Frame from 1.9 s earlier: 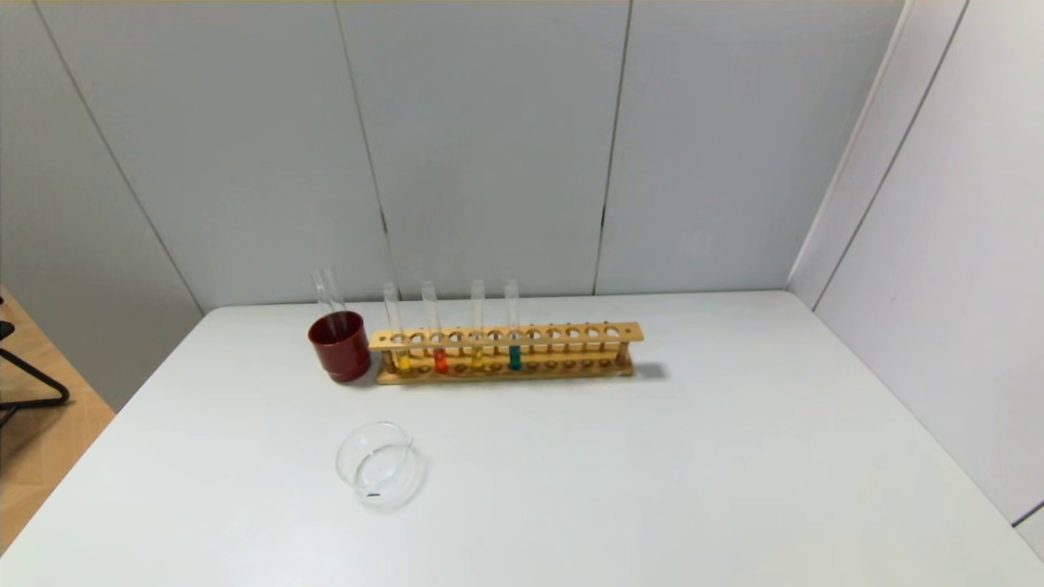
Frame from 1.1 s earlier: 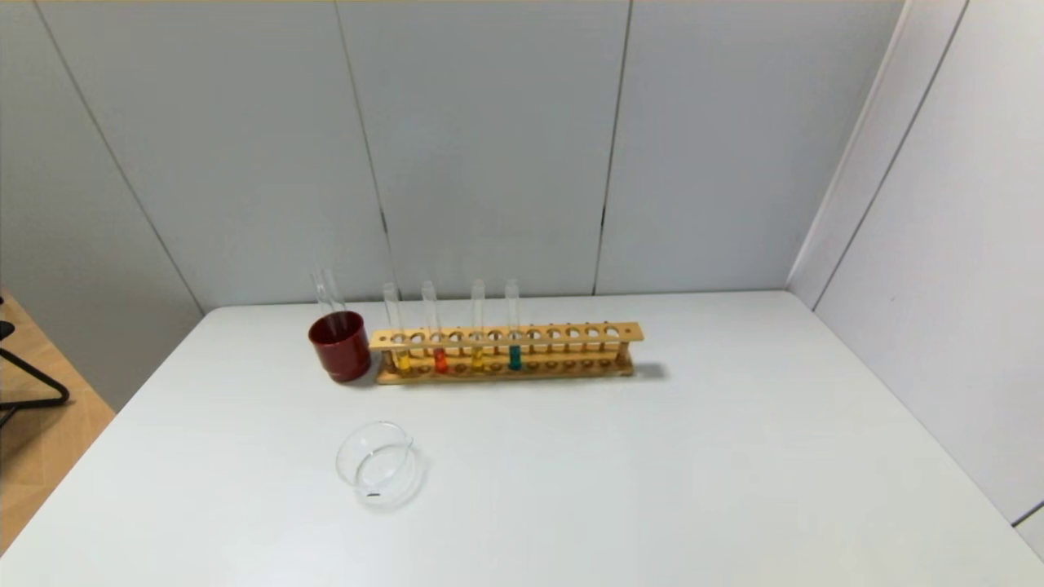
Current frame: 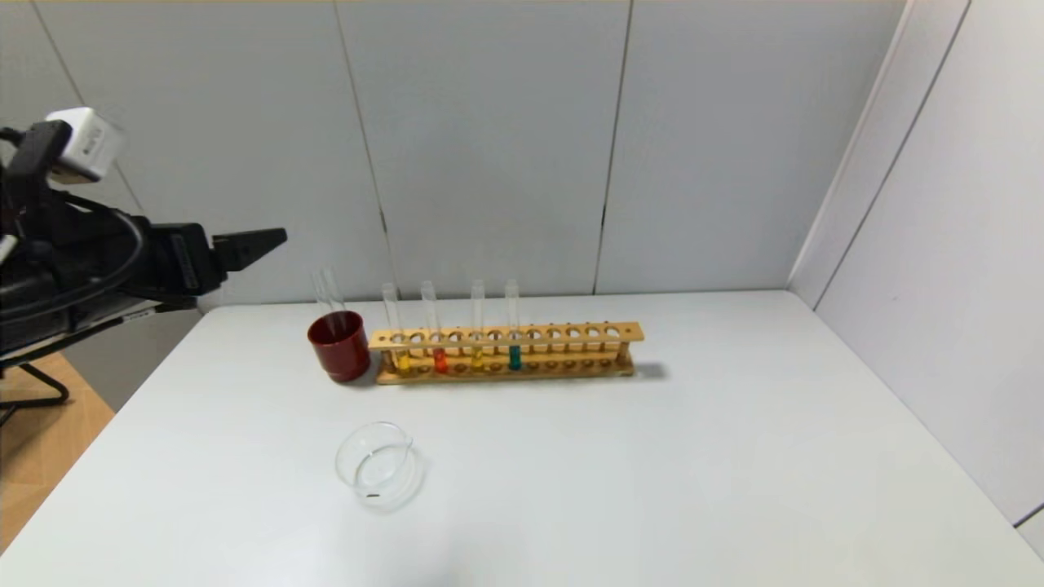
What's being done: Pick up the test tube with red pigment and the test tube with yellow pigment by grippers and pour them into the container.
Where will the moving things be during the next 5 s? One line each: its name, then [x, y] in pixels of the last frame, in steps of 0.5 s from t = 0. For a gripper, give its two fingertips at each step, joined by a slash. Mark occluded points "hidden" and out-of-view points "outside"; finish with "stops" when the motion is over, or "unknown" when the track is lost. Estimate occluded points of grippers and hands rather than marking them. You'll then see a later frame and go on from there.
test tube with yellow pigment: [396, 328] [396, 328] [396, 328] [396, 328] [396, 328] [396, 328] [396, 328] [396, 328] [396, 323] [394, 314] [377, 245]
robot's left gripper: [194, 237]/[275, 234] [292, 277]/[358, 280] [327, 299]/[387, 303] [345, 310]/[402, 316] [358, 317]/[413, 322] [364, 323]/[417, 328] [366, 320]/[420, 326] [364, 316]/[417, 323] [389, 318]/[408, 321] [395, 305]/[404, 306] [380, 228]/[390, 230]

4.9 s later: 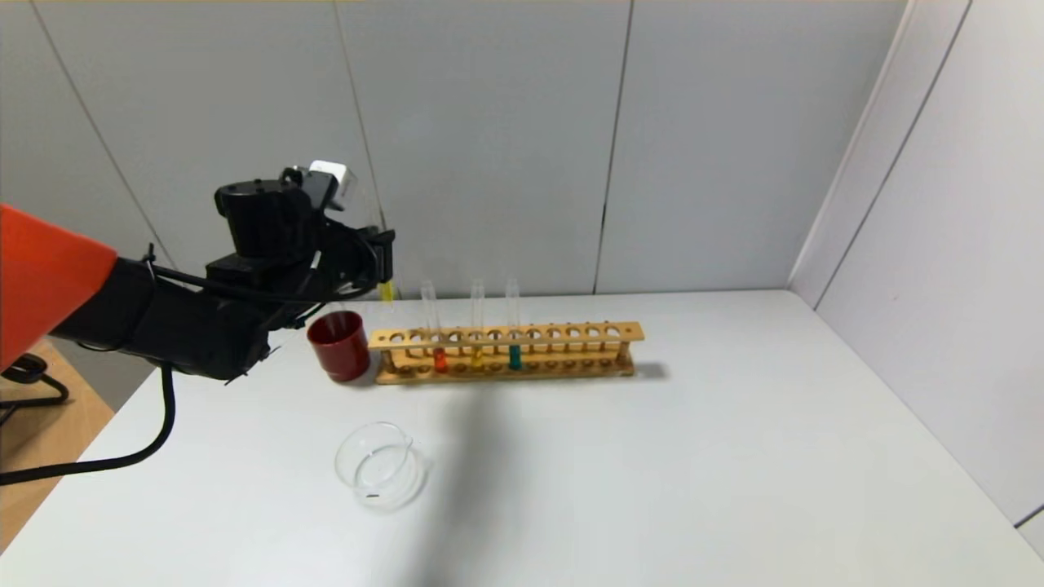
test tube with yellow pigment: [380, 249] [354, 216] [326, 251] [298, 292] [280, 326] [275, 351] [274, 374] [282, 372] [293, 362] [305, 351] [306, 353]
robot's left gripper: [382, 238]/[391, 240] [361, 204]/[372, 207] [333, 229]/[344, 235] [308, 274]/[319, 281] [292, 314]/[302, 325] [288, 356]/[294, 371] [295, 376]/[298, 391] [301, 354]/[302, 367] [316, 351]/[316, 364] stops

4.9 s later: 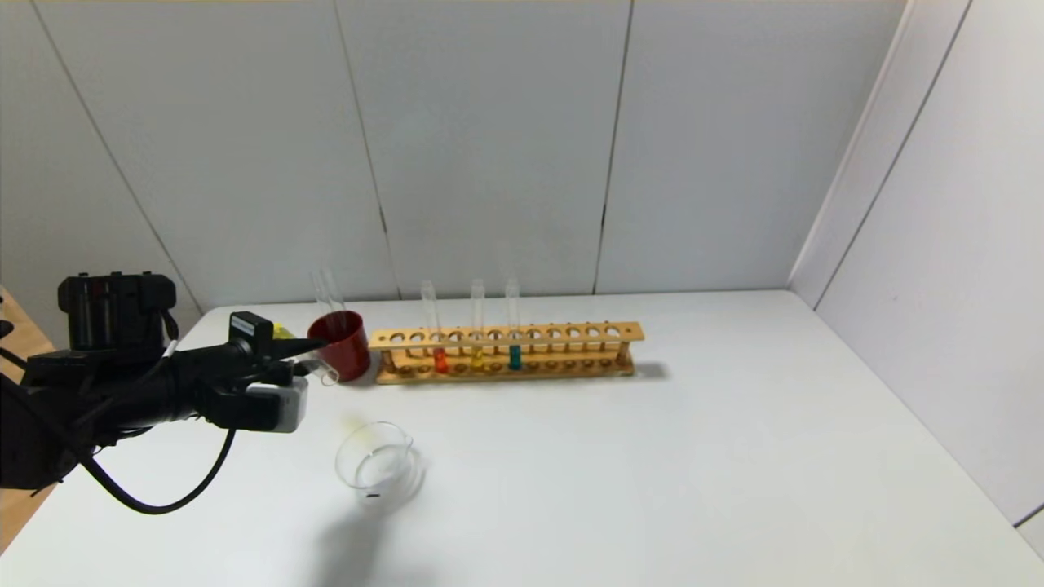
test tube with yellow pigment: [305, 354] [312, 347] [315, 341] [315, 340] [325, 346] [327, 342] [330, 339] [333, 336] [336, 333] [334, 329] [332, 324]
robot's left gripper: [322, 351]/[321, 363] [328, 345]/[327, 357] [332, 342]/[330, 352] [332, 340]/[329, 350] [341, 349]/[338, 359] [344, 346]/[340, 355] [347, 342]/[343, 350] [356, 339]/[352, 347] stops

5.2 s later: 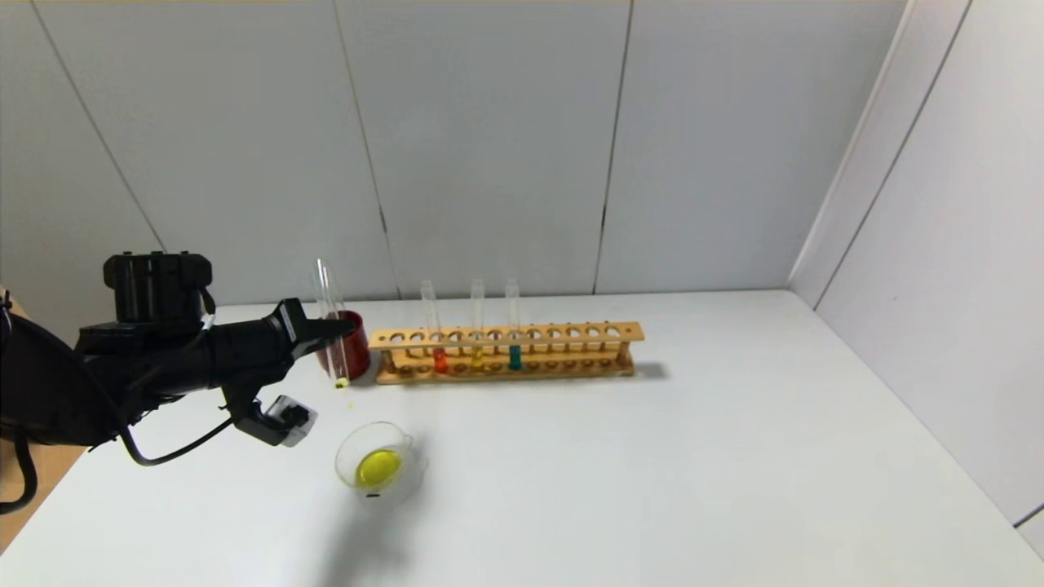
test tube with yellow pigment: [331, 323] [325, 324] [319, 316] [320, 312] [299, 315] [282, 311] [294, 291] [307, 270] [324, 268] [337, 280] [342, 290]
robot's left gripper: [350, 332]/[345, 338] [344, 333]/[338, 338] [337, 326]/[331, 331] [340, 323]/[334, 328] [331, 335]/[324, 342] [293, 288]/[293, 300] [292, 256]/[301, 265] [310, 247]/[320, 251] [336, 255]/[346, 258] [346, 265]/[354, 268] [351, 274]/[359, 277]

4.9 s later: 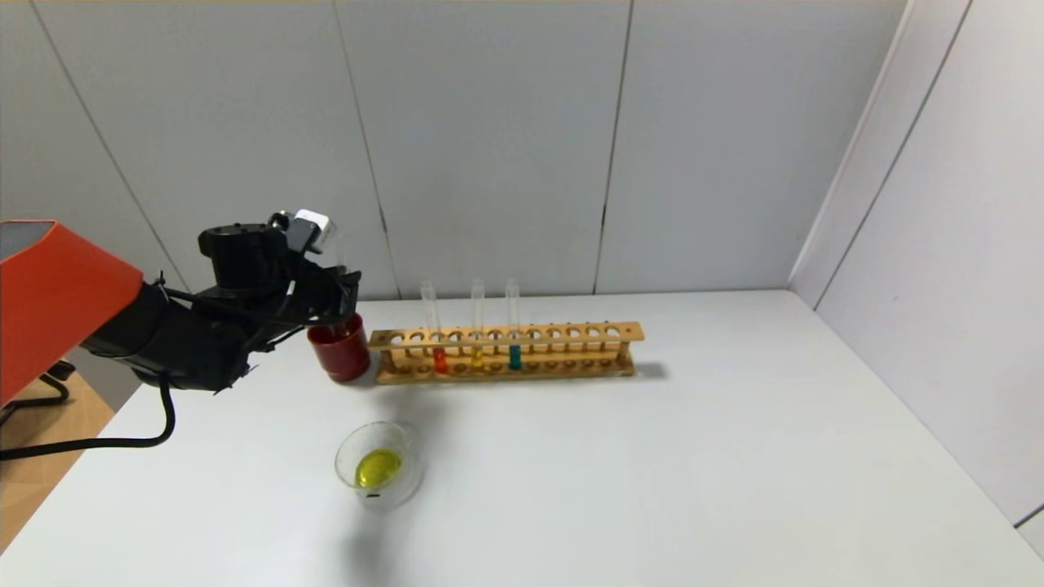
test tube with yellow pigment: [341, 287] [346, 300] [348, 316] stops
robot's left gripper: [350, 273]/[359, 276] [354, 282]/[363, 285] [341, 273]/[374, 283] [324, 245]/[381, 264] [305, 226]/[370, 249] [317, 296]/[386, 317] [331, 315]/[402, 333] [361, 316]/[427, 332] [391, 326]/[450, 340] [400, 316]/[456, 327] [402, 317]/[456, 327]

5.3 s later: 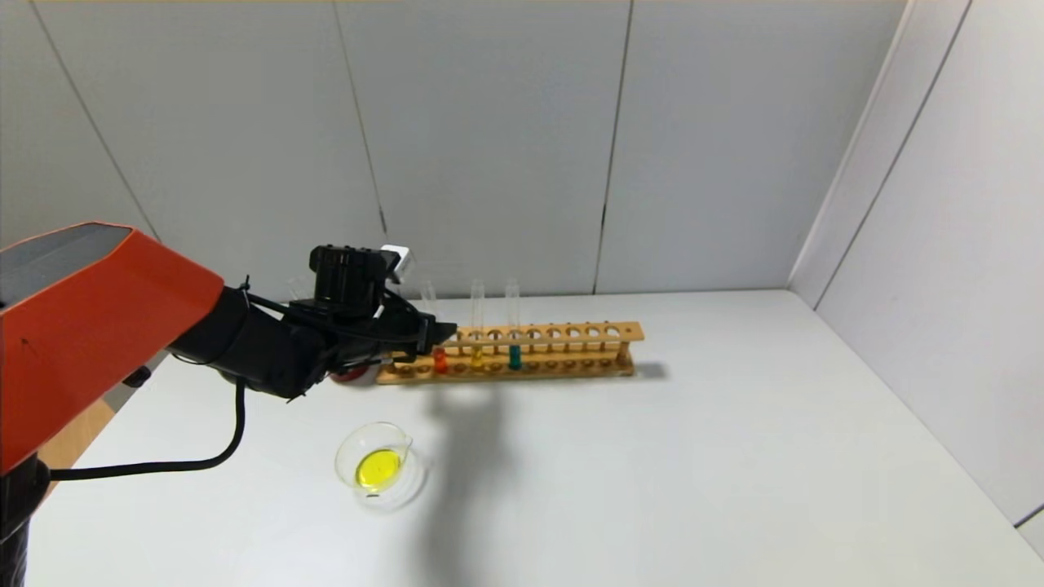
test tube with red pigment: [434, 328] [437, 327] [436, 310] [419, 248] [385, 205] [335, 197] [324, 218] [301, 258] [286, 293] [280, 319] [282, 329]
robot's left gripper: [410, 318]/[454, 327] [434, 322]/[443, 324] [434, 300]/[442, 302] [419, 238]/[428, 240] [378, 196]/[388, 200] [336, 191]/[344, 198] [317, 208]/[324, 218] [301, 260]/[305, 273] [285, 291]/[287, 304] [285, 328]/[284, 341] [288, 329]/[286, 342]

